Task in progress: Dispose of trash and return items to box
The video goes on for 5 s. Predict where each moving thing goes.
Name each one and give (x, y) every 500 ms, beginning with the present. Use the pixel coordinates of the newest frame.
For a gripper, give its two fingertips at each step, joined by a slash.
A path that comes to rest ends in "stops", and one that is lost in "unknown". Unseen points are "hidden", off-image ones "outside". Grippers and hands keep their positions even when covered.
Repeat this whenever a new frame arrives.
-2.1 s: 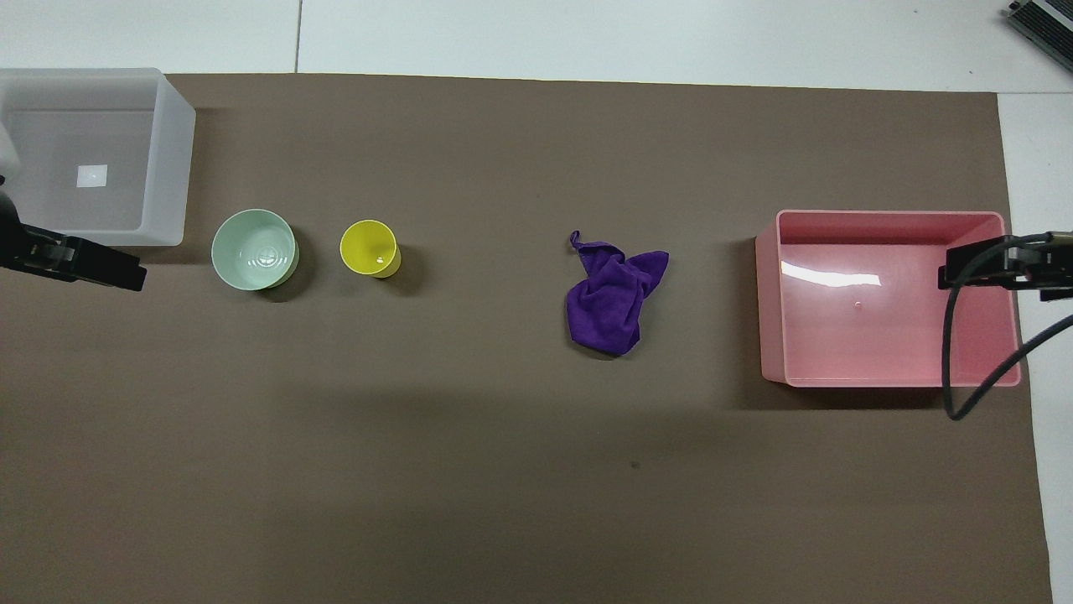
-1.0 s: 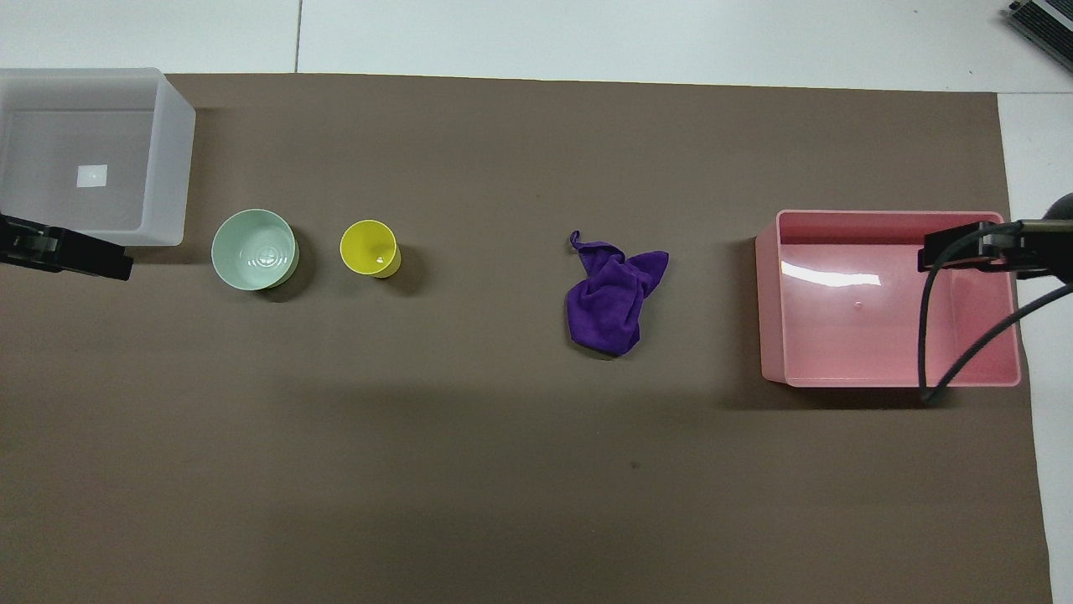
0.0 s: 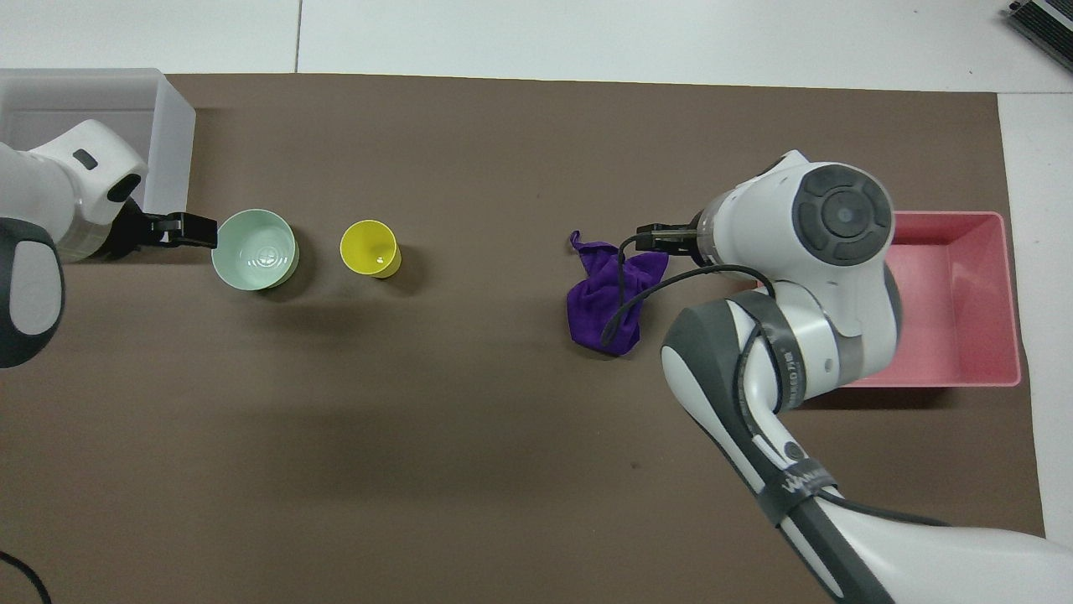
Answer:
pale green bowl: (255, 250) (255, 250) (261, 248) (256, 235) (179, 191) (81, 138) (66, 127) (102, 146) (106, 160) stops
purple cloth: (612, 297) (612, 297) (613, 297) (623, 299) (668, 295) (798, 284) (901, 286) (917, 302) (877, 311) (857, 310) (856, 310)
robot's left gripper: (209, 236)/(137, 239) (244, 247)/(183, 262) (243, 258)/(225, 264) (231, 254)/(229, 254) (126, 196)/(125, 197) (26, 151)/(25, 152) (19, 139)/(18, 140) (59, 158)/(58, 159) (82, 143)/(36, 164) (134, 128)/(64, 142) (263, 190)/(192, 190)
robot's right gripper: (719, 246)/(653, 242) (656, 267)/(598, 268) (640, 275)/(608, 276) (635, 282)/(627, 283) (683, 267)/(674, 266) (821, 248)/(810, 247) (988, 252)/(978, 250) (961, 276)/(952, 274) (904, 288)/(896, 286) (892, 287)/(872, 282) (960, 273)/(891, 260)

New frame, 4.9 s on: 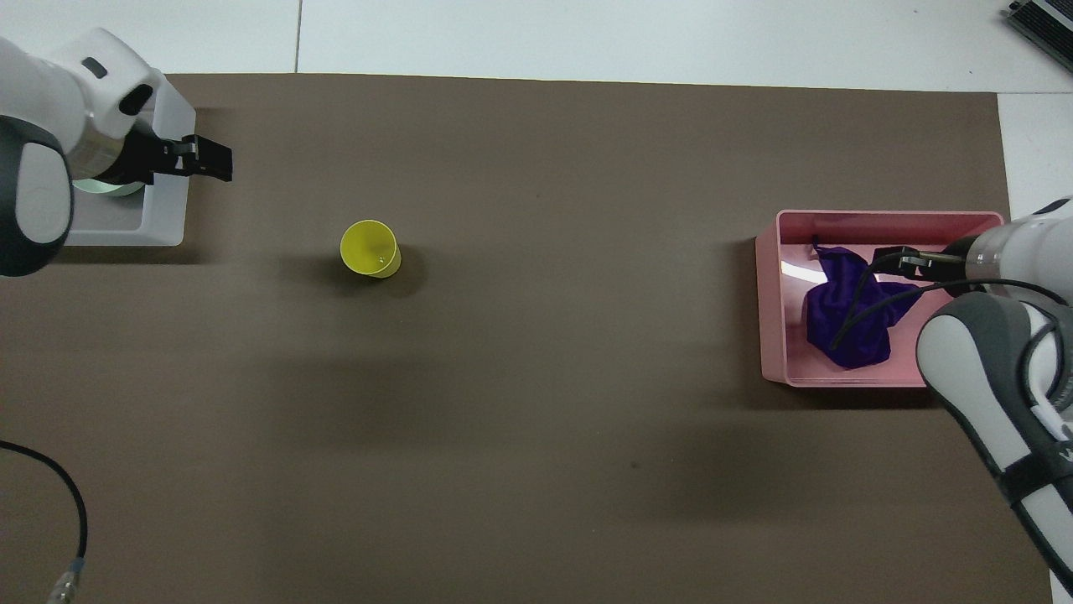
yellow cup: (371, 248) (371, 248) (371, 250) (373, 259) (376, 267) (352, 247) (212, 191) (109, 155) (52, 134) (61, 141) (79, 143)
robot's left gripper: (220, 168)/(147, 172) (329, 223)/(263, 220) (371, 252)/(308, 249) (380, 274)/(327, 270) (363, 270)/(353, 269) (336, 244)/(333, 244) (190, 192)/(186, 192) (65, 153)/(61, 154) (25, 137)/(22, 137) (34, 146)/(31, 147) (56, 150)/(53, 151)
robot's right gripper: (935, 276)/(878, 265) (1024, 278)/(945, 262) outside/(1043, 264) outside/(1044, 275) outside/(1039, 278) outside/(1022, 277) outside/(1017, 281) outside/(975, 289) (1067, 301)/(968, 293) stops

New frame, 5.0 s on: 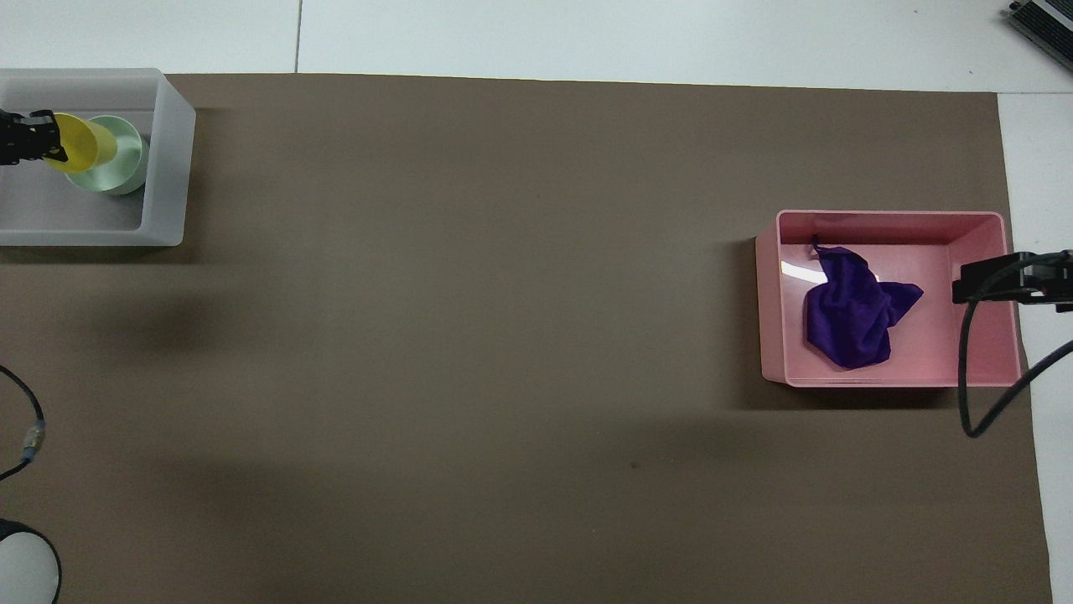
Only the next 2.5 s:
yellow cup: (79, 143) (101, 151) stops
robot's left gripper: (56, 150)/(53, 151) (80, 154)/(59, 162) (78, 121)/(13, 140) (136, 134)/(60, 132) (174, 212)/(90, 199) (140, 250)/(51, 235)

